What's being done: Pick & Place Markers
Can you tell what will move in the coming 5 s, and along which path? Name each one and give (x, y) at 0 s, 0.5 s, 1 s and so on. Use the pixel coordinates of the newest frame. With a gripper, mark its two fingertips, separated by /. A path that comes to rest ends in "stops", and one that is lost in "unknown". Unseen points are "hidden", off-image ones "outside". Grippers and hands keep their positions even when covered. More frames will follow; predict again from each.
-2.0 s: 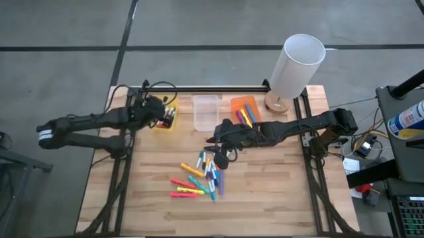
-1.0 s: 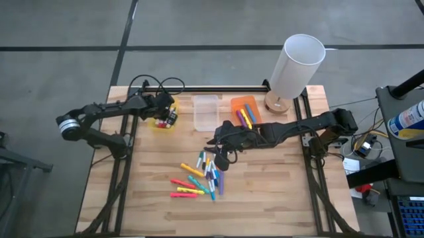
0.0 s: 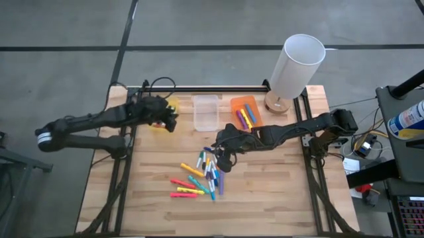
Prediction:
orange highlighter: (192, 170) (192, 170) (192, 170) (192, 170) (192, 170) (192, 170) (192, 170) (195, 167) (197, 163) (197, 159) (196, 150)
green-capped white marker: (199, 159) (199, 159) (199, 159) (199, 159) (199, 159) (199, 159) (199, 159) (199, 156) (199, 151) stops
black-capped white marker: (204, 161) (204, 161) (204, 161) (204, 161) (204, 161) (204, 161) (204, 161) (204, 155) (204, 149) stops
yellow-capped white marker: (207, 167) (207, 167) (207, 167) (207, 167) (207, 167) (207, 167) (207, 167) (208, 160) (210, 152) stops
robot's left gripper: (174, 111)/(178, 114) (179, 131)/(181, 136) (180, 146)/(180, 152) (180, 146)/(180, 152) (179, 149)/(180, 155) (181, 154)/(181, 160) (185, 160)/(184, 166) (187, 163)/(186, 169) (187, 165)/(187, 167) (187, 160)/(187, 163) (187, 152)/(186, 155)
robot's right gripper: (210, 151)/(211, 147) (210, 151)/(211, 147) (211, 152)/(212, 148) (212, 152)/(213, 149) (217, 156)/(218, 153) (219, 156)/(220, 154) (219, 156)/(220, 154) (219, 156)/(220, 154) (218, 156)/(219, 154) (222, 156)/(223, 153) (211, 160)/(213, 155)

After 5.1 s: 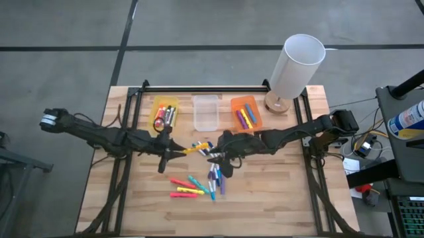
orange highlighter: (195, 149) (192, 136) (189, 124) (189, 116) (192, 118) (196, 115) (208, 110) (221, 104) (235, 98) (243, 110) (245, 116)
robot's left gripper: (186, 151)/(186, 154) (186, 143)/(185, 146) (185, 132)/(185, 135) (186, 125)/(186, 127) (189, 127)/(189, 130) (189, 128)/(189, 130) (189, 125)/(190, 132) (191, 135)/(192, 142) (191, 137)/(191, 145) stops
robot's right gripper: (207, 160)/(208, 153) (197, 145)/(198, 136) (197, 131)/(198, 122) (193, 122)/(194, 113) (187, 118)/(189, 110) (187, 118)/(188, 116) (189, 116)/(190, 113) (209, 108)/(210, 106) (233, 99)/(235, 98) (239, 106)/(241, 105) (241, 110)/(242, 109)

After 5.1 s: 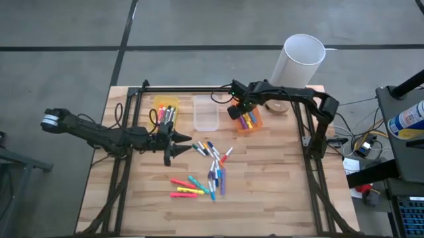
red highlighter: (183, 183) (183, 183) (183, 183) (183, 183) (183, 183) (183, 183) (184, 179) (186, 172) (189, 163) (190, 154) (189, 148)
teal highlighter: (199, 184) (199, 184) (199, 184) (199, 184) (199, 184) (199, 184) (204, 179) (206, 176) stops
robot's left gripper: (191, 139)/(192, 146) (190, 146)/(190, 154) (184, 151)/(185, 159) (177, 165)/(176, 173) (174, 174)/(173, 181) (175, 177)/(174, 185) (176, 176)/(176, 181) (179, 176)/(179, 178) (186, 167)/(186, 170) (183, 157)/(184, 160) (181, 152)/(181, 155)
robot's right gripper: (241, 111)/(243, 110) (240, 114)/(243, 112) (236, 111)/(241, 108) (226, 109)/(230, 105) (218, 112)/(220, 108) (216, 118)/(218, 114) (216, 118)/(218, 114) (216, 122)/(218, 119) (215, 136)/(216, 132) (209, 157)/(209, 146) (192, 155)/(192, 145)

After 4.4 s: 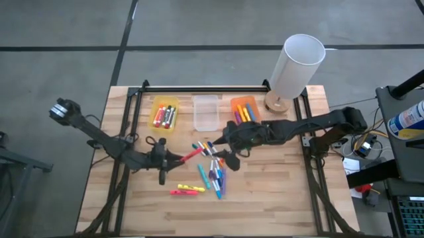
red highlighter: (191, 155) (189, 149) (187, 143) (188, 143) (188, 143) (189, 141) (202, 130) (227, 112) (242, 104) (243, 115) (244, 116)
robot's left gripper: (184, 159)/(184, 162) (181, 153)/(181, 156) (182, 148)/(182, 151) (183, 148)/(183, 151) (183, 148)/(183, 151) (182, 144)/(183, 150) (182, 146)/(184, 154) stops
robot's right gripper: (212, 155)/(213, 145) (194, 156)/(194, 146) (189, 154)/(189, 143) (187, 149)/(187, 138) (186, 145)/(186, 141) (187, 142)/(187, 139) (198, 131)/(199, 129) (228, 110)/(230, 109) (242, 102)/(244, 101) (242, 111)/(244, 110) (242, 115)/(244, 113)

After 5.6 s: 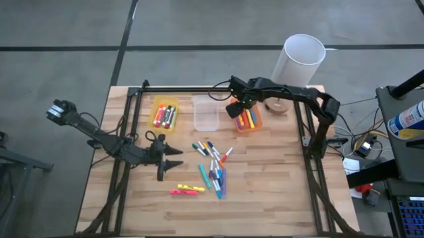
pink highlighter: (184, 192) (184, 192) (184, 192) (184, 192) (184, 189) (184, 180) (183, 168) (182, 156) (182, 155) stops
yellow highlighter: (191, 188) (191, 188) (191, 188) (191, 188) (192, 181) (192, 176) stops
robot's left gripper: (182, 153)/(183, 162) (183, 170)/(182, 179) (177, 186)/(176, 195) (177, 187)/(176, 196) (178, 186)/(178, 191) (183, 184)/(183, 186) (182, 168)/(182, 171) (176, 159)/(176, 162) (175, 159)/(175, 162) (176, 157)/(176, 160) (178, 155)/(178, 159)
robot's right gripper: (237, 110)/(243, 107) (233, 107)/(238, 103) (224, 108)/(229, 103) (222, 107)/(227, 102) (220, 107)/(225, 102) (211, 123)/(214, 116) (209, 150)/(210, 142) (196, 170)/(195, 159) (185, 161)/(185, 150) (184, 159)/(184, 150) (184, 156)/(183, 148)

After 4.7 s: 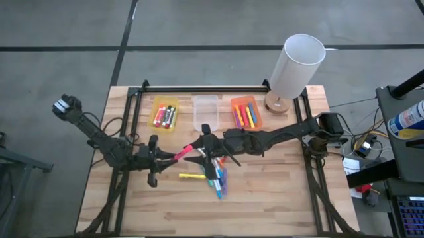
pink highlighter: (183, 153) (185, 151) (185, 151) (184, 149) (207, 132) (229, 114) (240, 109) (242, 113) (244, 116) stops
robot's left gripper: (177, 157)/(177, 160) (180, 155)/(180, 158) (179, 155)/(180, 158) (179, 148)/(180, 157) (179, 147)/(180, 157) (179, 149)/(181, 159) (179, 150)/(181, 160) (179, 150)/(181, 160) (179, 150)/(181, 160) (179, 153)/(181, 162) (184, 164)/(185, 174)
robot's right gripper: (184, 158)/(184, 149) (183, 154)/(183, 147) (183, 152)/(183, 149) (184, 150)/(184, 147) (206, 130)/(208, 128) (233, 112)/(235, 110) (240, 110)/(242, 109) (242, 114)/(244, 113) (240, 116)/(244, 114) (235, 112)/(240, 109) (222, 119)/(225, 115)

